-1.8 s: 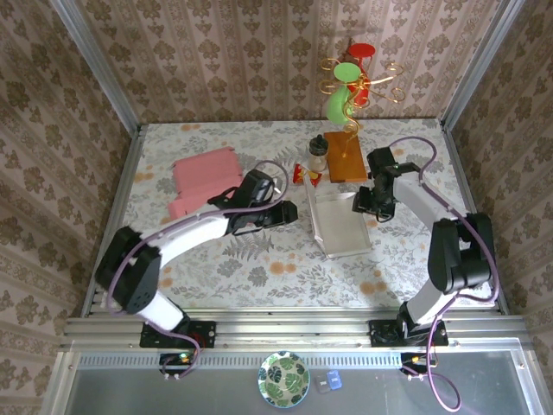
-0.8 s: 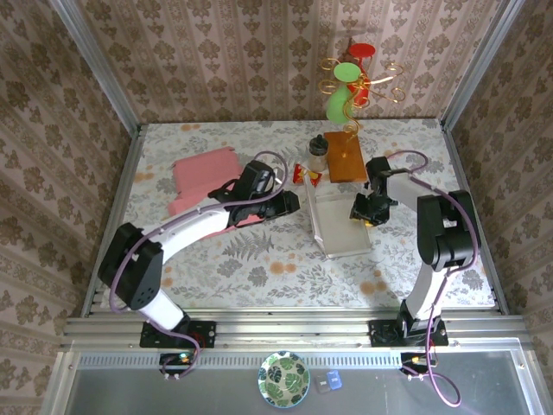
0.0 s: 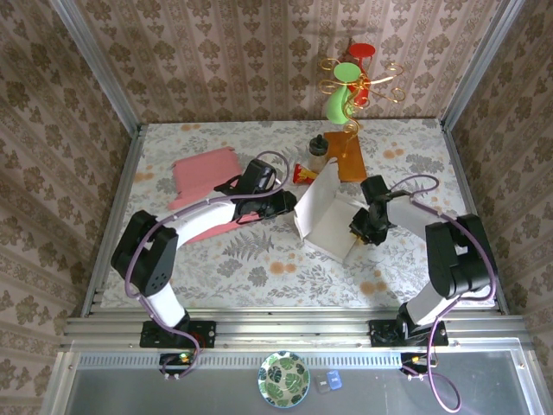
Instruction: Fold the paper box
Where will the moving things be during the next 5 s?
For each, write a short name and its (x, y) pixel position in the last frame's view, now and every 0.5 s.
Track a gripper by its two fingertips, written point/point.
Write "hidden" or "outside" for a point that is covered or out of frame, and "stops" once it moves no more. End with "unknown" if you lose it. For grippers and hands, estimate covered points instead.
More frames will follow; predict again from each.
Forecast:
white paper box: (328, 216) (331, 213) (334, 210) (335, 210) (335, 210) (335, 210) (322, 210) (310, 211) (301, 214) stops
robot's left gripper: (288, 209)/(296, 206) (281, 210)/(289, 208) (286, 232)/(296, 231) (283, 227)/(293, 226) (281, 218)/(291, 219) (277, 217)/(288, 218) (277, 218)/(287, 219) (268, 218)/(278, 218) (239, 215)/(252, 214) (246, 196)/(260, 197) (252, 188)/(264, 190)
robot's right gripper: (355, 235)/(358, 238) (350, 242)/(351, 245) (345, 239)/(350, 250) (366, 205)/(378, 215) (368, 215)/(383, 218) (366, 212)/(377, 214) (358, 223)/(364, 223) (344, 230)/(346, 230) (333, 228)/(339, 228) (346, 198)/(360, 199) (338, 184)/(353, 182)

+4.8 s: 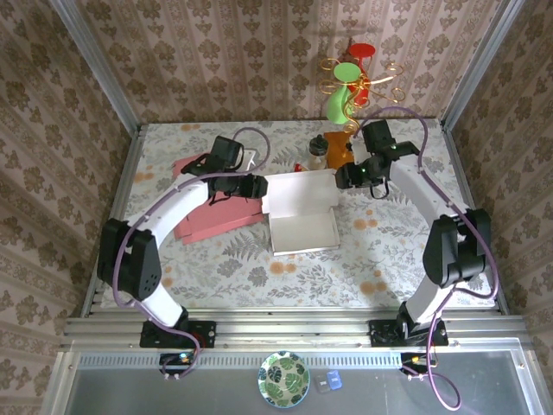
white paper box: (301, 214) (300, 212) (299, 211) (299, 210) (298, 208) (296, 207) (299, 204) (303, 205) (303, 211) (303, 220) (303, 227)
robot's left gripper: (251, 187)/(264, 189) (255, 190)/(264, 191) (259, 187)/(264, 188) (260, 187)/(263, 188) (262, 186)/(262, 186) (263, 181)/(263, 181) (267, 180)/(268, 180) (272, 179)/(272, 179) (272, 186)/(273, 186) (271, 197)/(271, 197) (272, 203)/(273, 203)
robot's right gripper: (340, 182)/(355, 181) (334, 182)/(345, 179) (332, 182)/(340, 180) (332, 181)/(335, 180) (331, 179)/(332, 179) (331, 179)/(332, 179) (332, 184)/(333, 184) (336, 184)/(336, 184) (335, 193)/(336, 193) (331, 208)/(334, 208) (328, 218)/(336, 217)

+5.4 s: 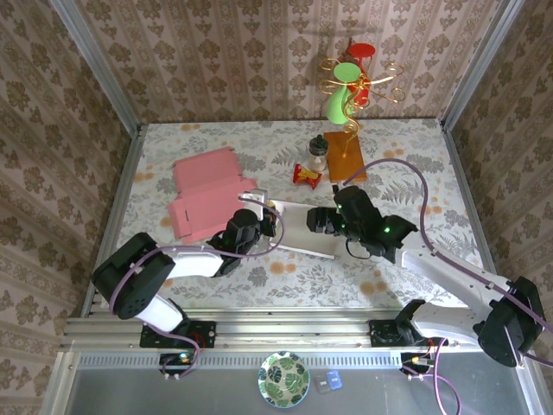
robot's left gripper: (273, 205)/(273, 205) (276, 206)/(277, 206) (278, 206)/(279, 206) (279, 205)/(279, 205) (281, 202)/(282, 203) (281, 201)/(282, 201) (279, 197)/(279, 197) (278, 191)/(279, 191) (272, 206)/(272, 206) (265, 218)/(276, 219) (254, 232)/(269, 232)
robot's right gripper: (312, 216)/(336, 217) (313, 214)/(340, 221) (331, 198)/(352, 215) (351, 192)/(364, 212) (343, 199)/(354, 215) (338, 205)/(345, 218) (336, 206)/(341, 216) (334, 204)/(339, 213) (323, 223)/(330, 230) (324, 229)/(331, 235) (324, 231)/(331, 236)

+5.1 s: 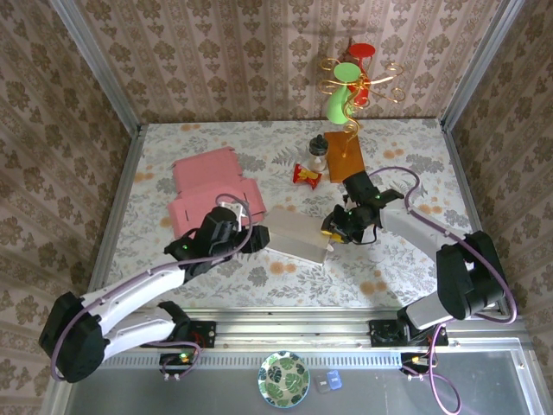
robot's left gripper: (252, 233)/(267, 232) (242, 199)/(258, 196) (257, 215)/(272, 215) (258, 227)/(270, 228) (261, 228)/(270, 228) (262, 229)/(270, 229) (264, 230)/(269, 230) (265, 231)/(269, 231) (265, 232)/(267, 231) (264, 231)/(265, 231) (262, 231)/(262, 231)
robot's right gripper: (324, 232)/(331, 236) (323, 230)/(330, 234) (323, 230)/(332, 235) (322, 232)/(334, 238) (324, 242)/(335, 247) (323, 243)/(331, 246) (325, 243)/(329, 245) (328, 239)/(344, 247) (326, 236)/(342, 247) (319, 233)/(333, 243) (313, 235)/(326, 245)

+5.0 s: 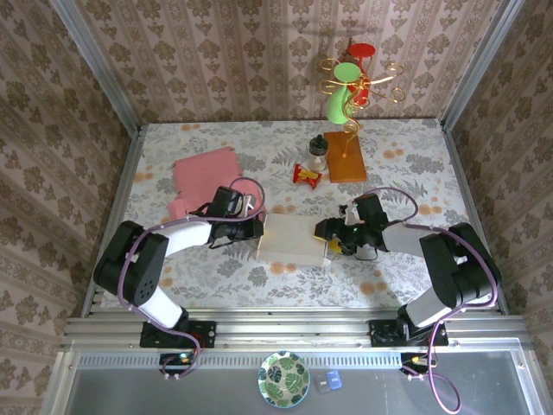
white paper box: (293, 239) (290, 237) (294, 222) (299, 226) (303, 232) (302, 234) stops
robot's left gripper: (262, 231)/(262, 231) (261, 230)/(262, 230) (252, 214)/(262, 217) (262, 220)/(270, 240) (272, 223)/(276, 244) (280, 231)/(281, 243) (282, 233)/(283, 240) (277, 233)/(278, 239) stops
robot's right gripper: (313, 235)/(326, 245) (310, 232)/(317, 240) (314, 221)/(317, 228) (322, 220)/(324, 229) (322, 229)/(325, 238) (324, 231)/(326, 240) (333, 220)/(335, 238) (361, 211)/(364, 226) (334, 221)/(341, 234) (323, 216)/(329, 224) (325, 219)/(328, 224)

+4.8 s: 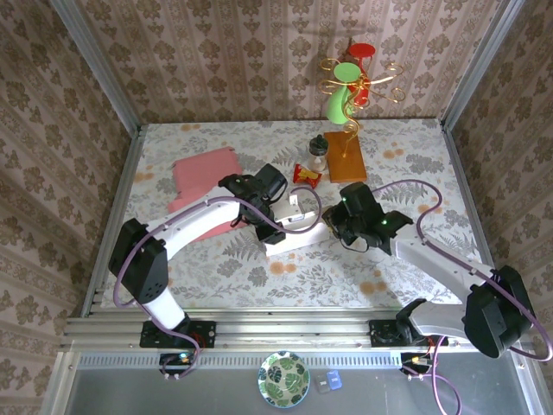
robot's right gripper: (324, 219)/(328, 223) (325, 219)/(331, 225) (339, 192)/(350, 193) (326, 213)/(339, 207) (328, 214)/(338, 208) (332, 212)/(338, 209) (333, 212)/(337, 210) (333, 213)/(335, 212) (332, 212)/(333, 211) stops

